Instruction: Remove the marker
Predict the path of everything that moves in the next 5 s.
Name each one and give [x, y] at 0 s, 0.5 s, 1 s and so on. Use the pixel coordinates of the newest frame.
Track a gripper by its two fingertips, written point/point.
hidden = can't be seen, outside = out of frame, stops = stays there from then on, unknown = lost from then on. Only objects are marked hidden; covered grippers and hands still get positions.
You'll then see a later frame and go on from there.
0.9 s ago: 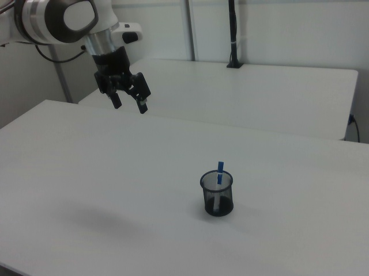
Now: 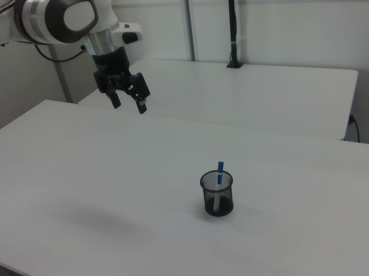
blue and white marker: [219, 186] [219, 186] [219, 186] [219, 186] [219, 186] [208, 169] [196, 149] [162, 156] [131, 166] [134, 176] [137, 187]
gripper: [144, 111]/[120, 107] [157, 114]/[130, 112] [202, 127]/[173, 126] [227, 156]/[200, 154] [231, 168]/[214, 166] [227, 164]/[222, 163] [208, 129]/[203, 128] [162, 125]/[157, 124] [144, 151]/[139, 150] [148, 167]/[144, 166] [152, 174]/[148, 173]

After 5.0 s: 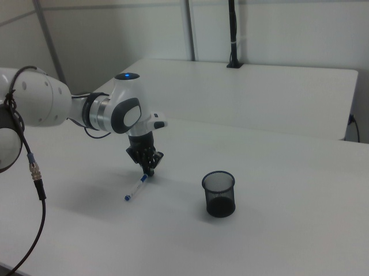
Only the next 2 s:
gripper: [152, 175]/[148, 173] [160, 165]/[142, 160] [150, 129]/[129, 123] [137, 107]/[115, 100] [143, 107]/[120, 98]

